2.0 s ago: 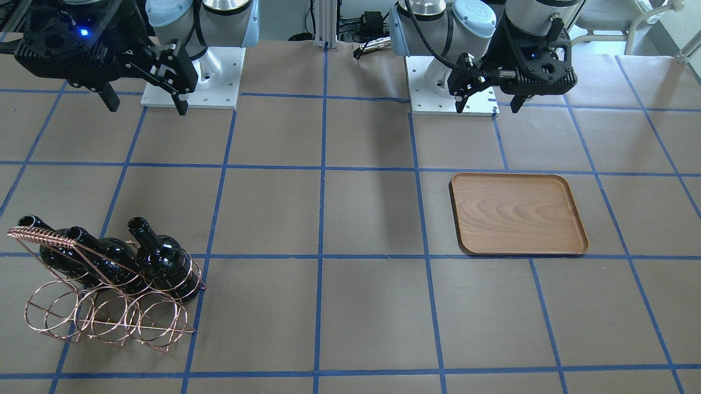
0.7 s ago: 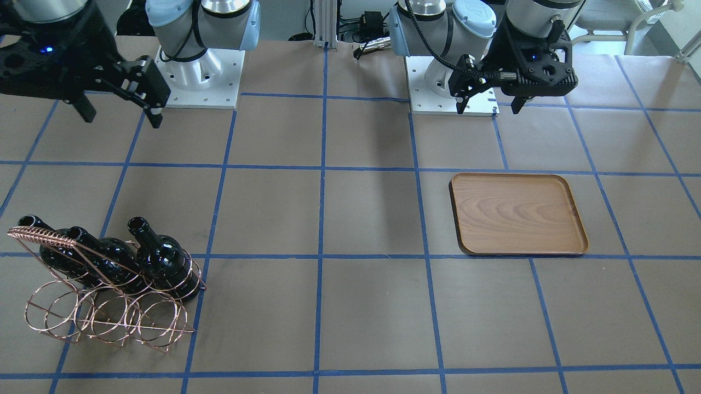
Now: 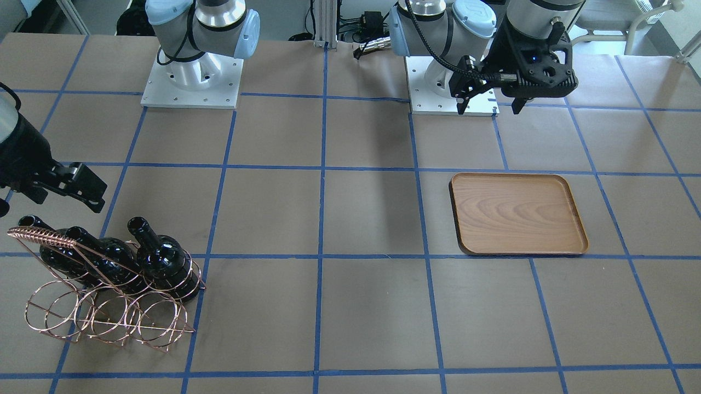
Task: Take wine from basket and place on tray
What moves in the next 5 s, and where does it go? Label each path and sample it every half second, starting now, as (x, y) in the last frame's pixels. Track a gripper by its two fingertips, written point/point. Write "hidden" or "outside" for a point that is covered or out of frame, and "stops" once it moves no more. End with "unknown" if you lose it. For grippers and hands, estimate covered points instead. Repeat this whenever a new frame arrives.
dark wine bottle: (112, 260) (112, 260) (112, 260) (112, 260) (112, 260) (109, 259) (109, 250) (148, 198) (188, 147) (267, 143) (335, 157)
robot's left gripper: (511, 112)/(461, 112) (506, 115)/(457, 115) (506, 110)/(456, 110) (503, 109)/(453, 108) (504, 109)/(454, 108) (505, 111)/(455, 111) (506, 112)/(456, 112) (507, 111)/(457, 111) (508, 111)/(458, 112) (524, 113)/(473, 113) (535, 113)/(485, 115)
robot's right gripper: (98, 207)/(45, 198) (109, 232)/(62, 222) (110, 239)/(65, 232) (107, 241)/(71, 235) (105, 241)/(74, 237) (98, 239)/(77, 236) (81, 222)/(61, 219) (56, 157)/(33, 153) (136, 76)/(114, 73) (281, 96)/(262, 92) (361, 126)/(346, 121)

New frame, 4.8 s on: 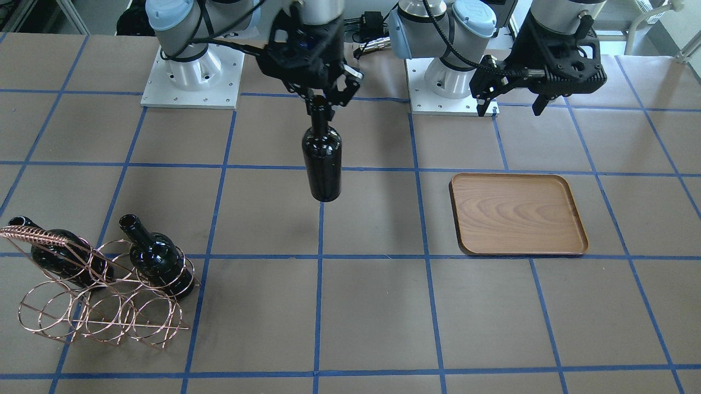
dark wine bottle: (322, 158) (350, 157) (369, 157) stops
robot's left gripper: (532, 113)/(481, 114) (539, 114)/(488, 116) (543, 113)/(493, 116) (547, 110)/(497, 115) (546, 112)/(497, 117) (547, 109)/(498, 114) (536, 110)/(486, 112) (467, 105)/(418, 100) (421, 105)/(375, 96) (401, 121)/(357, 109) (393, 134)/(355, 124)
robot's right gripper: (335, 119)/(318, 114) (371, 126)/(357, 121) (376, 125)/(362, 120) (377, 125)/(364, 120) (377, 128)/(363, 122) (379, 129)/(361, 123) (354, 132)/(305, 125) (219, 118)/(158, 115) (202, 108)/(141, 106) (190, 111)/(127, 111) (188, 108)/(125, 111)

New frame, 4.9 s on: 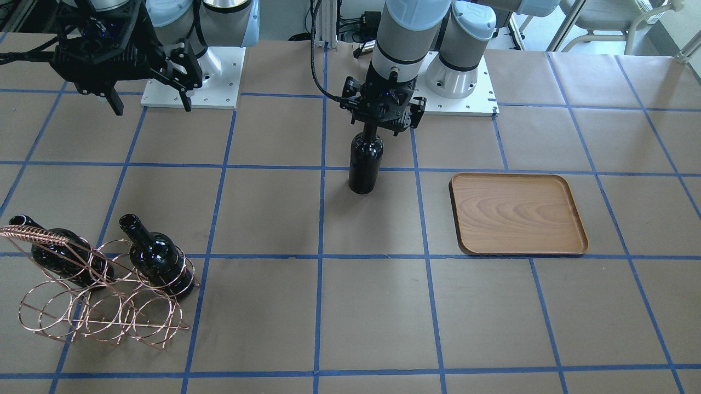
dark wine bottle: (365, 160) (365, 160) (365, 160) (364, 159) (364, 157) (364, 156) (364, 156) (364, 156) (362, 156) (370, 158) (385, 160)
robot's left gripper: (394, 132)/(355, 121) (388, 140)/(356, 132) (383, 140)/(360, 134) (384, 140)/(359, 133) (374, 134)/(370, 133) (369, 134)/(367, 134) (387, 138)/(352, 128) (386, 133)/(354, 124) (379, 130)/(360, 125) (377, 130)/(363, 126) (402, 129)/(387, 125)

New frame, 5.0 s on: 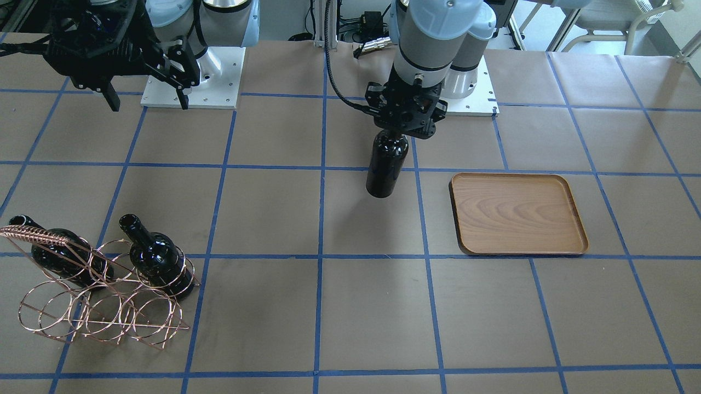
dark wine bottle: (387, 160) (451, 176) (514, 193) (545, 199) (540, 194) stops
robot's left gripper: (408, 130)/(392, 126) (519, 149)/(502, 145) (578, 163)/(561, 158) (581, 180)/(565, 175) (572, 176)/(557, 171) (577, 174)/(561, 169) (592, 167)/(556, 161) (623, 153)/(571, 152) (565, 153)/(510, 153) (520, 145)/(465, 141) (517, 143)/(462, 138)

